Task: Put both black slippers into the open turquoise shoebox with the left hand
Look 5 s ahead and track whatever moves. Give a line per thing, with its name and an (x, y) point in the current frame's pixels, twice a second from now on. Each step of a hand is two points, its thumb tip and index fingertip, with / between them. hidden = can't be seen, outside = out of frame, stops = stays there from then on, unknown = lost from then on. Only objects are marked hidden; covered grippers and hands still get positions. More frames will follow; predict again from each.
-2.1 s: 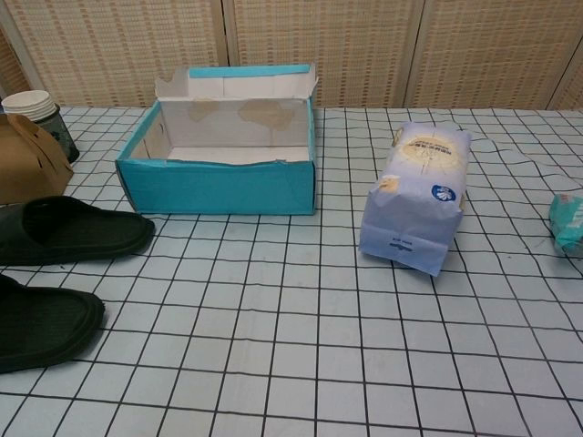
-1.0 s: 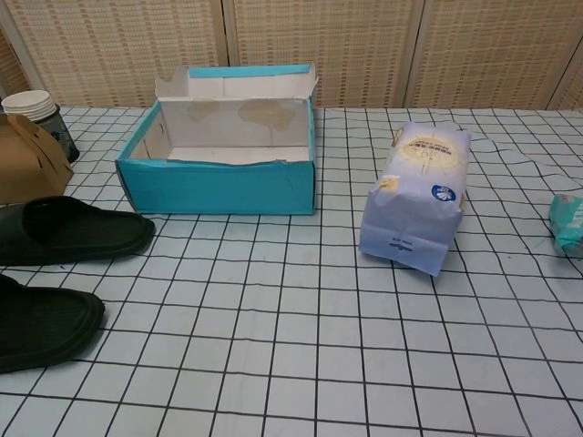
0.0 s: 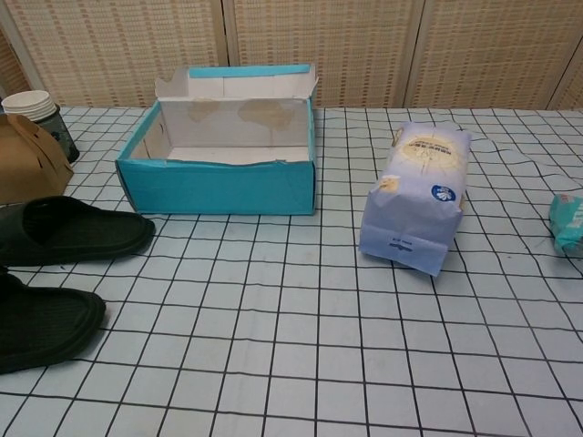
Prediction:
black slipper: (33, 323) (34, 300) (44, 162) (139, 76) (216, 62) (234, 91) (229, 131) (221, 154) (238, 161) stops
open turquoise shoebox: (223, 147) (223, 147) (223, 147) (223, 147) (223, 147) (222, 148) (219, 148) (212, 151) (228, 157) (235, 157) (235, 157)
five-fingered robot hand: outside outside outside (82, 98)/(123, 54) (169, 89)/(201, 44) (193, 112)/(221, 76) (195, 146)/(221, 118) (196, 162)/(224, 142) (210, 154)/(245, 125) (207, 121)/(238, 59) (95, 185)/(147, 116)

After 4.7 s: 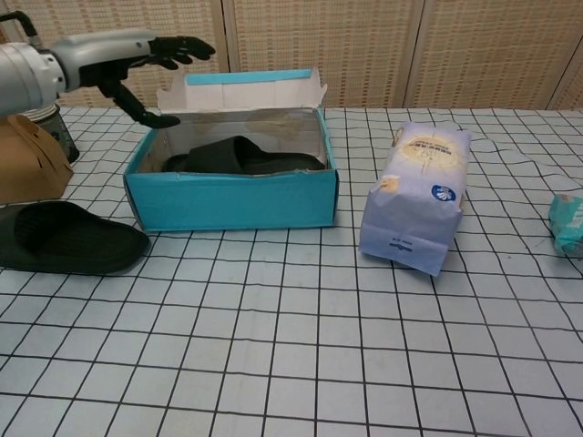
black slipper: (242, 162) (242, 162) (242, 162) (242, 162) (242, 162) (242, 162) (242, 162) (242, 162) (242, 162) (235, 165) (225, 169)
black slipper: (57, 239) (57, 239) (55, 238) (46, 241) (23, 241) (8, 179) (50, 117) (141, 82) (214, 115) (222, 151) (210, 157)
open turquoise shoebox: (235, 157) (235, 157) (235, 157) (235, 157) (235, 157) (235, 157) (235, 157) (235, 157) (235, 157) (227, 160) (219, 164)
five-fingered robot hand: (179, 121)/(215, 52) (38, 228)/(101, 158) (32, 236)/(93, 181) (24, 244)/(75, 207) (10, 241)/(29, 225) (0, 184)/(5, 169) (41, 111)/(61, 92) (135, 66)/(171, 46) (220, 97)/(250, 82) (238, 133)/(261, 124) (233, 141)/(276, 117)

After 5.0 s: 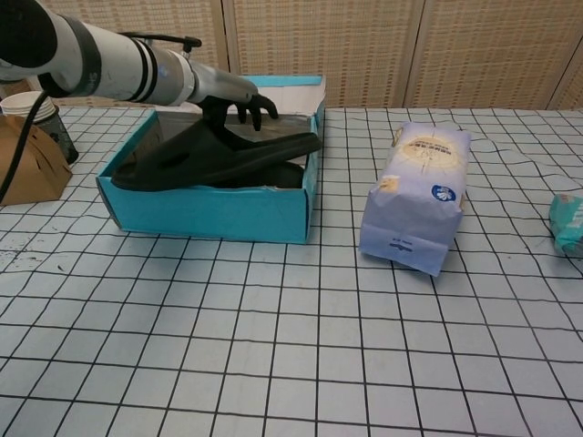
black slipper: (210, 157) (210, 153) (210, 153) (210, 153) (210, 153) (209, 152) (201, 152) (195, 141) (207, 123) (207, 124) (198, 126)
open turquoise shoebox: (219, 164) (219, 164) (219, 164) (219, 164) (219, 164) (219, 164) (215, 165) (206, 166) (203, 164) stops
five-fingered robot hand: (233, 141)/(276, 117) (249, 130)/(287, 90) (237, 119)/(284, 54) (209, 133)/(265, 54) (183, 173)/(238, 99) (188, 187)/(238, 118) (175, 184)/(230, 121) (157, 167)/(220, 114) (162, 138)/(226, 94) (158, 127)/(230, 96) (144, 120)/(219, 90)

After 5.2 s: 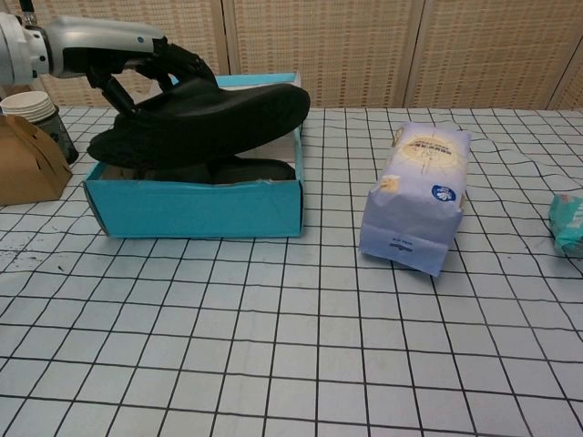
black slipper: (214, 168) (214, 170) (212, 173) (205, 171) (189, 169) (177, 168) (187, 171) stops
black slipper: (197, 127) (194, 152) (191, 172) (189, 180) (182, 192) (175, 189) (184, 166) (179, 168) stops
open turquoise shoebox: (203, 162) (202, 165) (199, 167) (192, 164) (177, 161) (166, 159) (177, 161) stops
five-fingered robot hand: (140, 116)/(217, 86) (139, 139)/(212, 114) (147, 165)/(211, 145) (150, 177)/(208, 156) (150, 198)/(198, 177) (148, 196)/(195, 174) (155, 160)/(210, 135) (150, 180)/(202, 147) (163, 161)/(209, 123) (174, 146)/(213, 110) (185, 157)/(217, 133)

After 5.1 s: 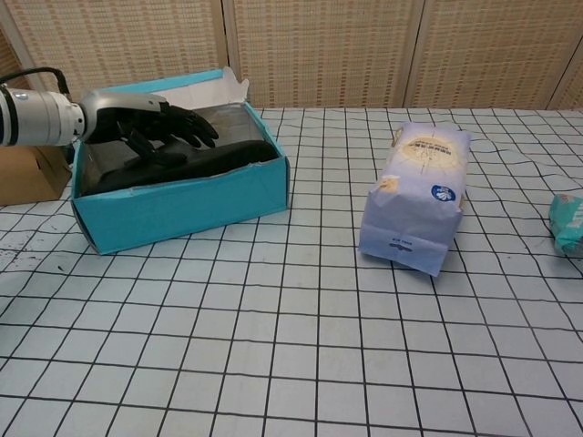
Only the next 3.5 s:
black slipper: (185, 173) (171, 178) (171, 184) (173, 189) (179, 189) stops
black slipper: (179, 173) (166, 178) (165, 186) (167, 191) (173, 190) stops
open turquoise shoebox: (176, 162) (161, 168) (160, 174) (163, 176) (170, 177) stops
stack of paper cups: (39, 128) (28, 130) (28, 132) (30, 133) (31, 133) hidden (31, 133) (31, 133)
five-fingered robot hand: (187, 159)/(218, 137) (160, 171)/(194, 153) (161, 183)/(196, 163) (164, 191)/(198, 170) (174, 187)/(219, 159) (186, 166)/(232, 126) (171, 138)/(214, 85) outside

